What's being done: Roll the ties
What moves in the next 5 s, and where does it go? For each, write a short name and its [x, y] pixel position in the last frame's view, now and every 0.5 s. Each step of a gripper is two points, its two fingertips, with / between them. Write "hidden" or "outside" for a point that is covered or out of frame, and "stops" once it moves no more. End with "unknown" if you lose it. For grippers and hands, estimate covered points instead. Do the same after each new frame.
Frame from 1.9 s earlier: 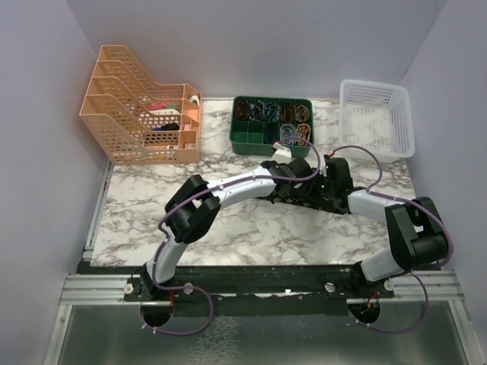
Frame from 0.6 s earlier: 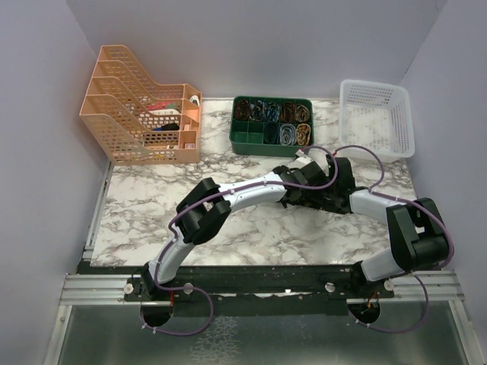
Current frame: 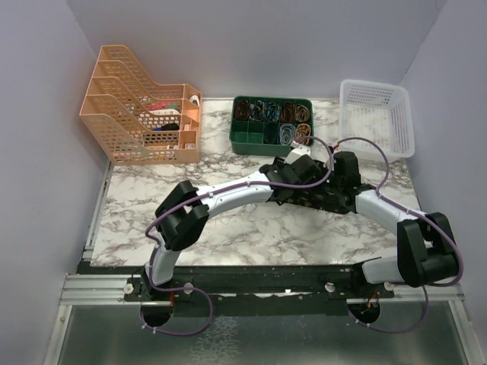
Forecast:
dark floral patterned tie: [304, 197] [304, 197] [304, 197] [304, 197] [304, 197] [297, 199] [279, 203] [267, 205] stops
robot's left gripper: [274, 183]/[290, 189] [231, 179]/[250, 180] [207, 184]/[226, 181] [207, 187]/[225, 184] [204, 187]/[222, 184] [200, 189]/[218, 185] [194, 191]/[212, 187] [190, 194]/[208, 189] [190, 194]/[208, 188] [194, 204]/[210, 198] [200, 202]/[215, 197]
robot's right gripper: [296, 183]/[306, 186] [285, 188]/[299, 179] [272, 192]/[278, 169] [273, 203]/[274, 179] [265, 204]/[266, 186] [262, 204]/[261, 193] [232, 218]/[231, 207] [224, 222]/[222, 197] [228, 201]/[239, 178] [239, 201]/[254, 198] [237, 201]/[247, 201]

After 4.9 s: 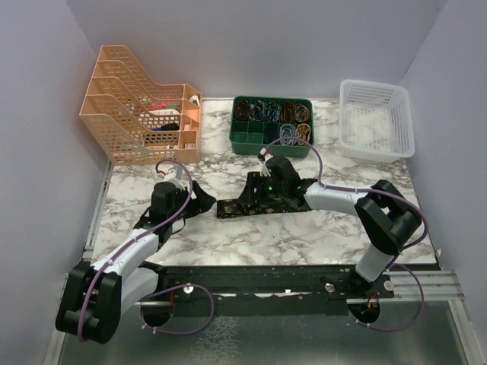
robot's left gripper: [199, 203]/[215, 198] [201, 202]/[216, 198] [207, 206]/[220, 204] [213, 208]/[226, 206] [220, 208]/[231, 205] [221, 208]/[231, 204] [221, 205]/[231, 202] [221, 209]/[230, 205] [223, 208]/[231, 204] [229, 205]/[230, 205] [230, 199]/[230, 199]
robot's right gripper: [238, 201]/[249, 200] [236, 203]/[243, 203] [240, 204]/[244, 204] [240, 204]/[245, 204] [241, 204]/[245, 204] [241, 204]/[246, 204] [241, 204]/[246, 204] [241, 204]/[246, 204] [241, 204]/[246, 204] [242, 203]/[247, 203] [257, 189]/[265, 188]

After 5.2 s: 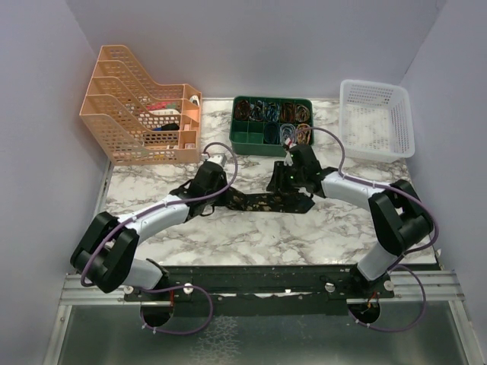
dark floral patterned tie: [270, 202] [274, 202] [279, 202] [283, 201] [282, 200] stops
robot's left gripper: [230, 196]/[230, 196] [235, 195]/[236, 195] [242, 196]/[242, 196] [256, 198]/[256, 198] [253, 196]/[253, 196] [253, 194]/[253, 194] [257, 194]/[257, 195] [260, 196]/[268, 200] [261, 193]/[277, 200] [251, 185]/[272, 190] [220, 185]/[242, 185]
robot's right gripper: [267, 189]/[275, 189] [277, 195]/[285, 195] [278, 197]/[286, 198] [279, 196]/[286, 197] [279, 195]/[287, 197] [279, 195]/[286, 197] [280, 194]/[287, 196] [280, 193]/[287, 196] [280, 193]/[288, 195] [278, 188]/[288, 191] [268, 190]/[281, 193]

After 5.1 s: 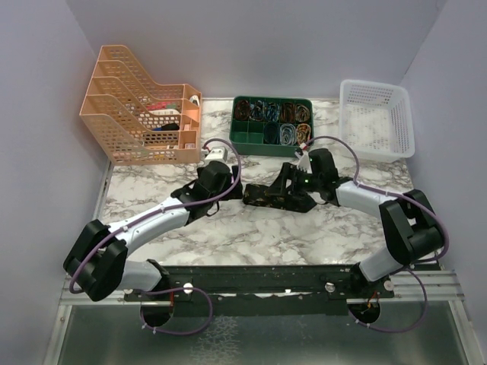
robot's left gripper: [220, 187]/[241, 186] [229, 187]/[248, 187] [234, 188]/[252, 188] [234, 187]/[252, 187] [237, 189]/[255, 189] [242, 189]/[258, 190] [249, 189]/[260, 189] [253, 188]/[256, 188] [250, 186]/[252, 186] stops
robot's right gripper: [266, 192]/[279, 195] [264, 195]/[272, 197] [263, 194]/[272, 196] [264, 192]/[271, 194] [265, 193]/[272, 195] [267, 193]/[273, 194] [267, 192]/[273, 194] [267, 192]/[274, 194] [270, 187]/[279, 190] [287, 184]/[299, 186] [291, 187]/[302, 188]

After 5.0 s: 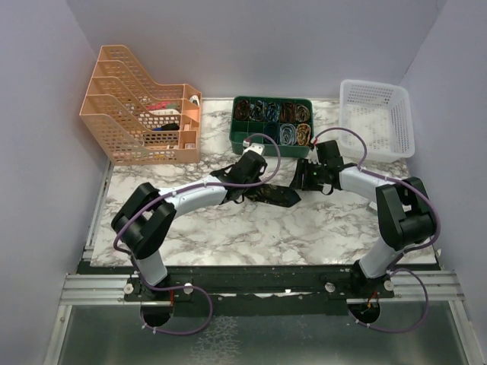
robot's left gripper: [250, 185]/[253, 186] [257, 183]/[259, 183] [261, 187]/[263, 188] [256, 185]/[259, 186] [260, 187]/[263, 189] [269, 192]/[280, 199] [272, 188]/[287, 195] [243, 200]/[250, 201] [254, 210]/[254, 210] [265, 203]/[266, 203] [269, 201]/[269, 201]
robot's right gripper: [291, 187]/[302, 188] [286, 190]/[295, 192] [284, 192]/[293, 194] [284, 193]/[292, 195] [292, 192]/[302, 197] [298, 190]/[309, 196] [298, 186]/[309, 192] [291, 173]/[298, 175] [285, 176]/[291, 177] [281, 182]/[288, 181] [282, 186]/[291, 185]

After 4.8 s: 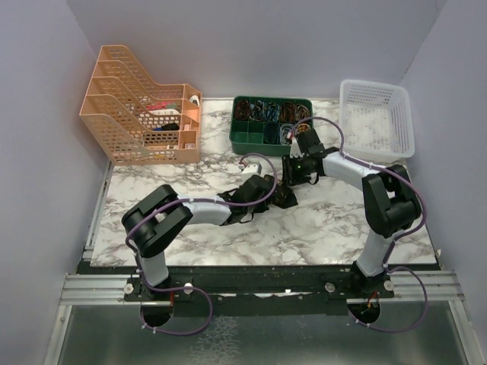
robot's left gripper: [266, 202]/[266, 202] [265, 201]/[266, 201] [239, 201]/[240, 200] [219, 197]/[221, 197] [218, 196]/[219, 195] [218, 196]/[219, 196] [217, 198]/[219, 197] [221, 200]/[231, 196] [239, 181]/[257, 178] [253, 178]/[269, 181] [260, 180]/[274, 184]
robot's right gripper: [282, 186]/[289, 185] [285, 175]/[301, 172] [274, 189]/[291, 174] [261, 192]/[274, 172] [263, 196]/[277, 177] [264, 196]/[274, 181] [265, 195]/[273, 183] [261, 191]/[276, 172] [277, 179]/[294, 175] [280, 193]/[293, 194] [284, 193]/[295, 194]

